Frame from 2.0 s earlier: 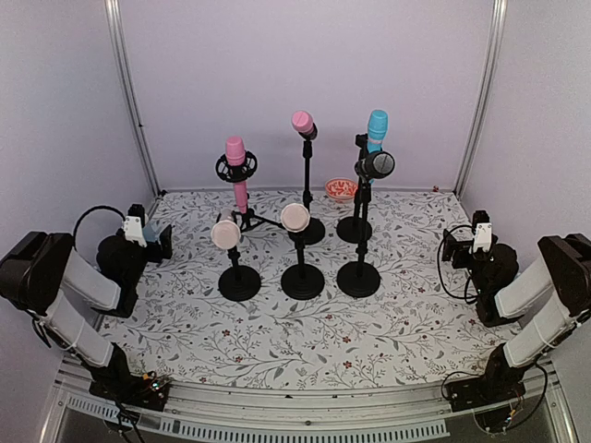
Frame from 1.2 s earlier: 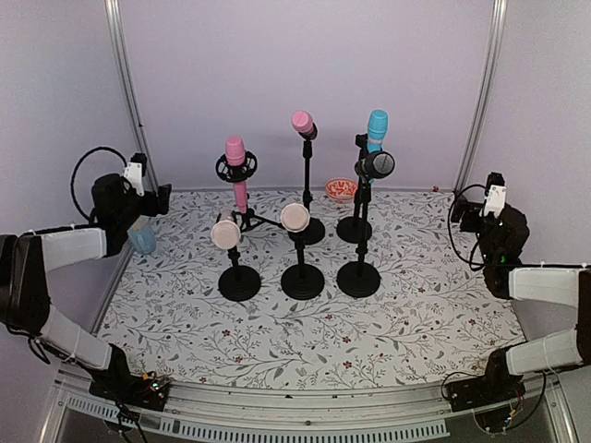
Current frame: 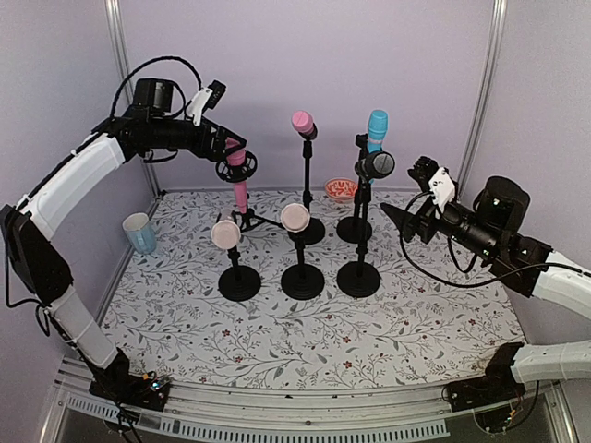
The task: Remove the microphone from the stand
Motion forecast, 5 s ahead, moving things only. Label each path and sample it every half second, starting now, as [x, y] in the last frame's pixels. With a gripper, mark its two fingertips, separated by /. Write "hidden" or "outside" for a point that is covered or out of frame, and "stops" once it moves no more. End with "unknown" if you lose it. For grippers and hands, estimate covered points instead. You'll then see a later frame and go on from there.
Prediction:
black microphone: [374, 165] [372, 165] [367, 157] [371, 151] [378, 143] [379, 140] [389, 143] [397, 145] [407, 137] [423, 120] [432, 105]
black round-base microphone stand: [361, 238] [361, 238] [359, 236] [357, 234] [358, 231] [364, 236] [372, 234] [377, 230] [373, 229] [366, 230] [361, 232]
robot's left gripper: [222, 132]/[244, 144] [249, 136]/[267, 149] [304, 135]/[317, 155] [349, 177]/[362, 192] [363, 173]/[370, 179] [368, 181]/[373, 185] [375, 177]/[380, 181] [380, 175]/[386, 179] [380, 173]/[385, 178] [378, 176]/[384, 181] [363, 179]/[369, 183]
robot's right gripper: [381, 206]/[408, 173] [359, 175]/[376, 154] [353, 163]/[368, 146] [359, 157]/[374, 141] [364, 147]/[380, 132] [363, 146]/[379, 130] [377, 147]/[393, 130] [387, 149]/[403, 132] [391, 149]/[407, 131] [395, 151]/[410, 133] [457, 90]/[474, 74]

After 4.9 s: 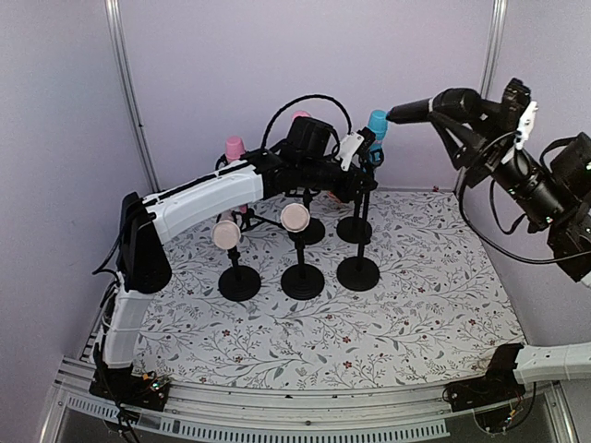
black microphone: [436, 108] [421, 96] [390, 97] [341, 106] [299, 109] [235, 114] [168, 195] [176, 242] [179, 251] [181, 256] [181, 256]
robot's left gripper: [365, 181]/[371, 185] [358, 189]/[375, 205] [322, 134]/[339, 159] [295, 118]/[304, 146] [292, 139]/[295, 149] [209, 128]/[214, 138] [160, 221]/[166, 230] [168, 254]/[175, 261] [175, 263]/[182, 269] [172, 252]/[192, 268] [175, 229]/[195, 245]
robot's right gripper: [430, 113]/[447, 95] [431, 88]/[449, 73] [384, 93]/[400, 82] [326, 103]/[335, 95] [309, 104]/[314, 98] [340, 82]/[357, 69] [375, 111]/[400, 101] [394, 172]/[416, 171] [392, 218]/[409, 224] [384, 235]/[395, 246] [370, 237]/[377, 248]

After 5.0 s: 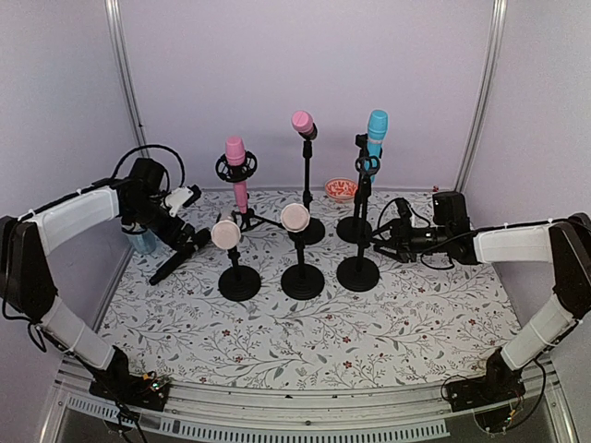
black round-base microphone stand: [361, 234] [356, 233] [357, 233] [357, 234] [357, 234] [356, 234] [355, 238] [355, 251] [355, 252] [356, 251] [366, 247]
robot's right gripper: [368, 238]/[375, 248] [356, 235]/[363, 241] [358, 237]/[365, 242] [362, 242]/[371, 251] [355, 246]/[363, 253] [354, 246]/[357, 250] [358, 248]/[359, 249] [359, 248]/[361, 249] [363, 236]/[386, 237] [345, 222]/[372, 215] [351, 216]/[366, 211]

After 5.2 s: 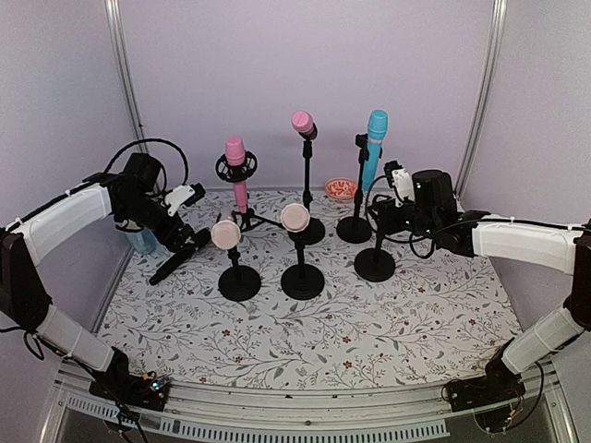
black round-base microphone stand: [378, 244] [419, 219] [430, 210] stops
beige microphone: [295, 218] [295, 218] [295, 218] [295, 218] [294, 217] [292, 216] [297, 213] [324, 194] [345, 155] [348, 135] [345, 130]
short black round-base microphone stand: [301, 262] [301, 262] [301, 262] [301, 262] [301, 262] [301, 262] [303, 261] [330, 252] [335, 231] [322, 221] [313, 220]
robot's left gripper: [182, 226]/[198, 245] [183, 227]/[199, 246] [182, 229]/[200, 250] [184, 230]/[201, 251] [182, 186]/[195, 209] [197, 168]/[206, 191] [218, 161]/[227, 183] [276, 165]/[286, 186] [314, 172]/[326, 190] [320, 188]/[331, 200] [322, 193]/[330, 201]
robot's right gripper: [371, 209]/[387, 205] [420, 181]/[435, 182] [430, 173]/[449, 176] [406, 156]/[439, 159] [327, 247]/[357, 233] [289, 235]/[321, 205] [282, 220]/[300, 199] [310, 193]/[328, 177] [327, 153]/[348, 141] [324, 124]/[346, 112] [318, 122]/[339, 111]

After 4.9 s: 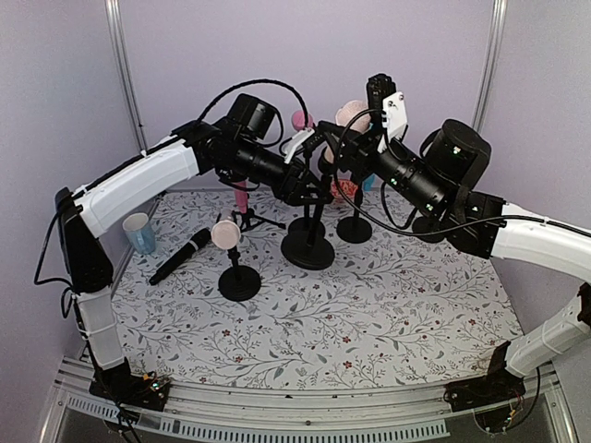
beige microphone: [345, 130] [344, 129] [351, 142] [367, 153] [409, 131] [458, 92] [428, 114] [373, 147] [298, 180] [284, 166] [254, 146]
short black round-base microphone stand: [315, 220] [306, 222] [310, 220] [325, 226] [315, 240] [302, 261] [314, 271] stops
beige microphone: [226, 231] [226, 231] [226, 231] [226, 231] [226, 231] [217, 232] [209, 232] stops
robot's left gripper: [322, 191]/[331, 200] [325, 193]/[328, 196] [328, 189]/[331, 192] [343, 194]/[346, 198] [344, 207]/[347, 211] [321, 238]/[325, 242] [337, 229]/[343, 247] [311, 191]/[314, 226] [283, 190]/[280, 222] [271, 184]/[270, 194] [243, 161]/[244, 174]
robot's right gripper: [320, 124]/[341, 112] [318, 123]/[339, 112] [325, 141]/[347, 124] [347, 154]/[367, 134] [364, 168]/[382, 146] [447, 82]/[464, 72] [408, 112]/[428, 99] [350, 157]/[369, 144] [285, 172]/[301, 161] [272, 149]/[285, 140] [295, 134]/[325, 125]

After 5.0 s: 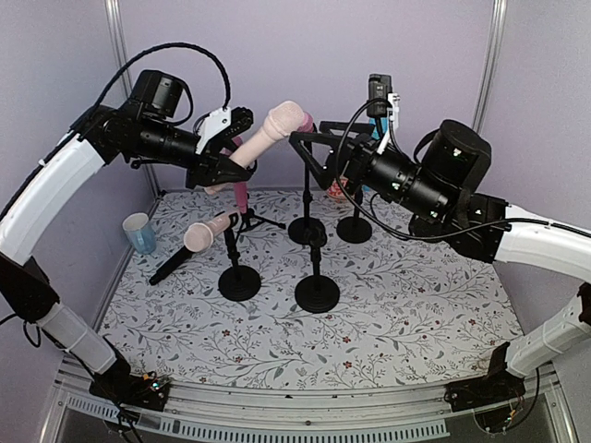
beige microphone: [259, 145] [167, 171] [157, 256] [174, 289] [173, 281] [176, 288] stops
short black round-base microphone stand: [317, 273] [317, 273] [317, 273] [317, 273] [317, 273] [317, 273] [323, 267] [376, 254] [424, 242] stops
robot's left gripper: [247, 162]/[248, 175] [156, 182]/[161, 193] [147, 264]/[152, 273] [163, 297]/[168, 305] [158, 278]/[169, 294] [166, 262]/[180, 280] [170, 289]/[182, 306] [165, 277]/[178, 296] [168, 252]/[188, 277] [165, 241]/[185, 263] [152, 221]/[174, 241]
robot's right gripper: [290, 137]/[320, 127] [303, 154]/[340, 145] [303, 203]/[340, 190] [302, 240]/[336, 223] [299, 250]/[332, 230] [302, 249]/[323, 236] [318, 237]/[331, 229] [396, 214]/[409, 210] [426, 209]/[440, 207] [402, 184]/[439, 176] [299, 206]/[339, 181]

